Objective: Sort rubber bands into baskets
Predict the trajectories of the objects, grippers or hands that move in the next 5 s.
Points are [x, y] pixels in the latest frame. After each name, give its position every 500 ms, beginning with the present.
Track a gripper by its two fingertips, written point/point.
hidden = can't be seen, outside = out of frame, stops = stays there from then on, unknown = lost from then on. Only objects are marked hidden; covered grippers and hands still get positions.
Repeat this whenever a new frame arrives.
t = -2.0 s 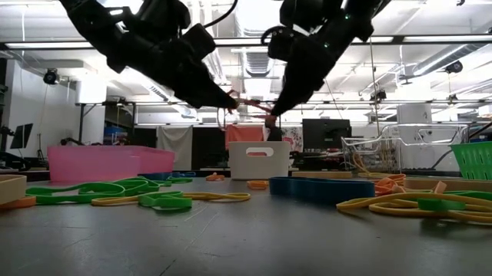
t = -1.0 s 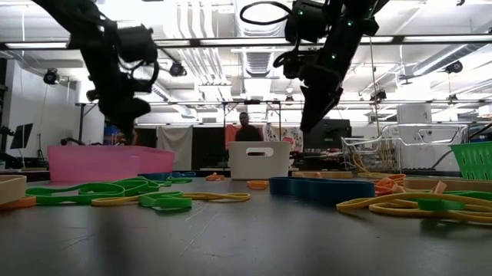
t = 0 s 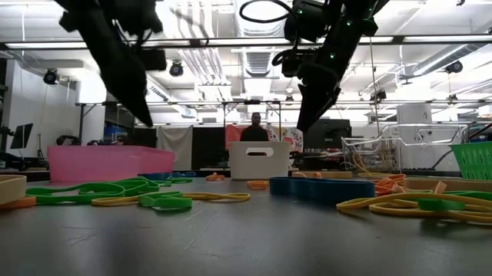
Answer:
green rubber band: [155, 183] [155, 183] [155, 183] [155, 183] [179, 163] [207, 140] [224, 138] [236, 146] [248, 155] [357, 118] [481, 78]
left gripper: [149, 126]/[152, 124] [146, 156]/[156, 151] [148, 168]/[160, 163] [150, 181]/[160, 179] [177, 158]/[184, 156] [207, 130]/[211, 128] [217, 119]/[220, 117] [217, 118]/[221, 115] [218, 116]/[222, 113] [210, 97]/[214, 95] [208, 92]/[212, 90]
right gripper: [302, 132]/[297, 128] [303, 135]/[299, 131] [310, 140]/[304, 137] [308, 140]/[303, 137] [281, 134]/[275, 127] [250, 126]/[244, 117] [243, 128]/[237, 120] [247, 135]/[243, 129] [252, 142]/[248, 138] [363, 111]/[360, 108] [472, 77]/[469, 75]

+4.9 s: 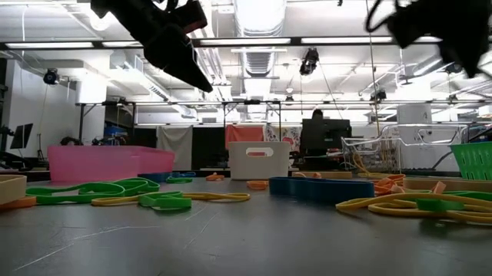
wide tan rubber band: [450, 186] [450, 186] [450, 186] [450, 186] [450, 186] [450, 186] [450, 186] [450, 186] [424, 172] [305, 122] [254, 99]
left gripper: [208, 92]/[212, 90] [208, 92]/[212, 90] [208, 94]/[211, 91] [177, 81]/[181, 78] [165, 76]/[169, 73] [165, 76]/[169, 73] [166, 75]/[170, 72] [167, 75]/[170, 72] [168, 75]/[172, 72] [173, 73]/[177, 70] [175, 71]/[179, 68]
right gripper: [472, 77]/[469, 75] outside [467, 96]/[464, 93] [439, 125]/[434, 125] [436, 159]/[429, 158] [438, 178]/[430, 176] [432, 183]/[425, 181] [426, 187]/[420, 186] [405, 163]/[400, 162] [309, 73]/[306, 70] [259, 71]/[256, 67]

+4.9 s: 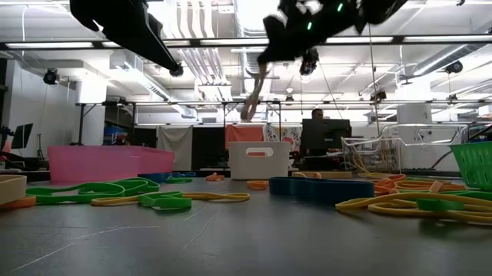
wide tan rubber band: [254, 94] [251, 131] hidden hidden hidden hidden hidden hidden hidden hidden hidden
left gripper: [175, 71]/[179, 68] [176, 71]/[180, 68] [179, 68]/[183, 65] [171, 71]/[176, 68] [133, 93]/[140, 91] [115, 125]/[127, 126] [123, 161]/[137, 161] [130, 176]/[142, 174] [131, 179]/[140, 178] [132, 182]/[139, 181] [131, 184]/[137, 183]
right gripper: [261, 65]/[258, 61] [251, 109]/[249, 105] [252, 113]/[246, 110] [258, 106]/[249, 101] [271, 83]/[265, 74] [283, 69]/[279, 58] [292, 69]/[288, 57] stops

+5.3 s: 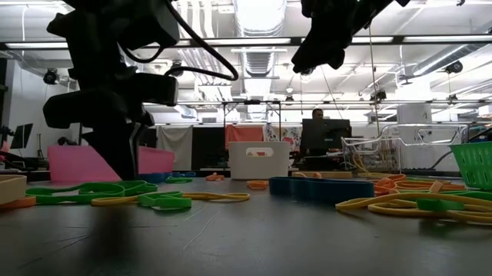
green rubber band: [135, 186] [169, 144] [204, 103] [215, 100] [230, 105] [325, 103] [480, 78] hidden hidden hidden hidden
left gripper: [130, 184]/[135, 183] [168, 136]/[171, 135] [205, 89]/[208, 87] [219, 86]/[222, 84] [217, 88]/[221, 85] [216, 84]/[221, 80] [216, 86]/[220, 81] [214, 90]/[219, 85] [231, 113]/[238, 107] [248, 174]/[260, 163] [253, 190]/[260, 182]
right gripper: [295, 73]/[291, 61] [278, 79]/[273, 67] [260, 85]/[255, 73] [226, 100]/[221, 88] [236, 98]/[232, 91] [328, 95]/[325, 92] [483, 72]/[480, 70] outside [419, 99]/[415, 94] [354, 87]/[350, 75] [349, 84]/[346, 72]

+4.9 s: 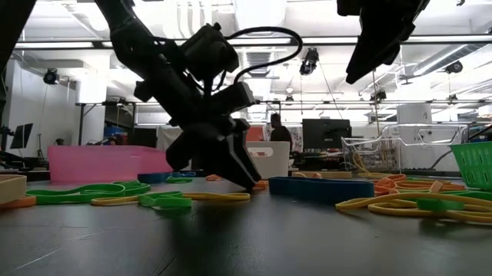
orange rubber band: [258, 185] [259, 185] [206, 127] [179, 132] [151, 137] [129, 140] hidden hidden hidden hidden hidden
orange rubber band: [307, 176] [307, 176] [307, 176] [307, 176] [307, 176] [307, 176] [307, 176] [307, 176] [307, 176] [278, 151] [251, 125]
left gripper: [252, 190]/[260, 182] [254, 189]/[258, 186] [218, 112]/[221, 109] [186, 118]/[190, 115] [155, 124]/[158, 122] [136, 123]/[139, 122] [165, 96]/[169, 93] [177, 83]/[181, 78] [182, 83]/[187, 78] [192, 81]/[196, 76] [201, 78]/[204, 75]
right gripper: [350, 84]/[346, 72] [348, 84]/[344, 73] [346, 83]/[342, 74] [343, 81]/[338, 71] [340, 80]/[334, 69] [334, 86]/[328, 76] [319, 126]/[312, 121] [313, 165]/[298, 161] [304, 176]/[295, 174] [272, 147]/[267, 144] [246, 116]/[242, 111]

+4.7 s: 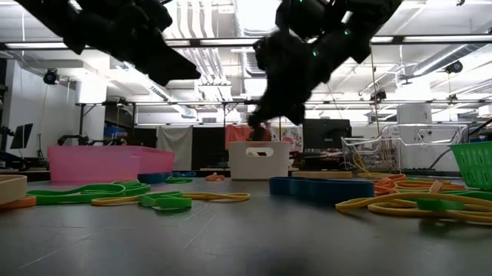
orange rubber band: [259, 133] [245, 119] [231, 104] [218, 90] [169, 118] [149, 129] [132, 138] hidden hidden hidden hidden
orange rubber band: [389, 185] [389, 185] [389, 185] [389, 185] [389, 185] [389, 185] [389, 185] [389, 185] [389, 185] [388, 186] [379, 182]
left gripper: [197, 78]/[201, 74] [204, 78]/[207, 75] [211, 78]/[213, 75] [218, 78]/[220, 75] [178, 117]/[180, 114] [155, 124]/[158, 122] [136, 132]/[141, 130] [170, 117]/[176, 114] [188, 102]/[192, 97] [192, 100]/[198, 95] [198, 101]/[203, 96]
right gripper: [253, 126]/[249, 122] [242, 110]/[238, 104] [231, 93]/[227, 86] [221, 76]/[216, 67] [254, 80]/[246, 68] [258, 90]/[251, 78] [266, 102]/[259, 91] [342, 130]/[338, 124] [391, 159]/[379, 160] [393, 180]/[381, 178] [374, 180]/[367, 175]

